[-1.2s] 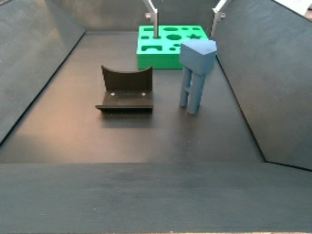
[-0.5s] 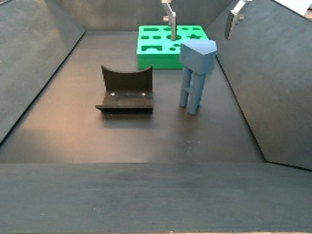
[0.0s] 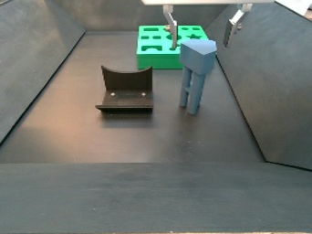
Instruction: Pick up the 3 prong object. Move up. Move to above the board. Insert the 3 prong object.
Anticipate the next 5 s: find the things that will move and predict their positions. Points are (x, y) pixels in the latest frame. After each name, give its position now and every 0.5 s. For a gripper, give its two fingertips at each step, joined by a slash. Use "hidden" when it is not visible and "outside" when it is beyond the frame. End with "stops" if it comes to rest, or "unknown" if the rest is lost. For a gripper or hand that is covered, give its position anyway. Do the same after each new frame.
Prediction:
blue three-prong object: (196, 73) (196, 73) (196, 73) (198, 73) (201, 75) (204, 69) (215, 48) (219, 31) (222, 16) (223, 7) hidden
gripper: (177, 47)/(222, 46) (177, 55)/(219, 55) (177, 63)/(217, 63) (188, 67)/(205, 68) (189, 70)/(207, 70) (193, 68)/(211, 68) (199, 44)/(219, 44) (226, 10)/(249, 11) outside outside outside

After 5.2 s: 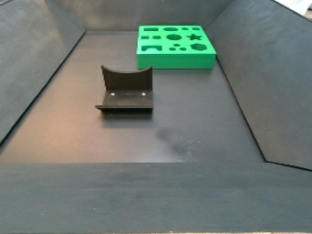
blue three-prong object: hidden hidden hidden hidden (169, 1) (171, 3) (173, 7) (175, 12) (178, 17) (179, 19) (179, 21)
gripper: outside outside outside outside outside outside outside outside outside/(183, 2) (176, 3)/(184, 6) (177, 6)/(185, 9)

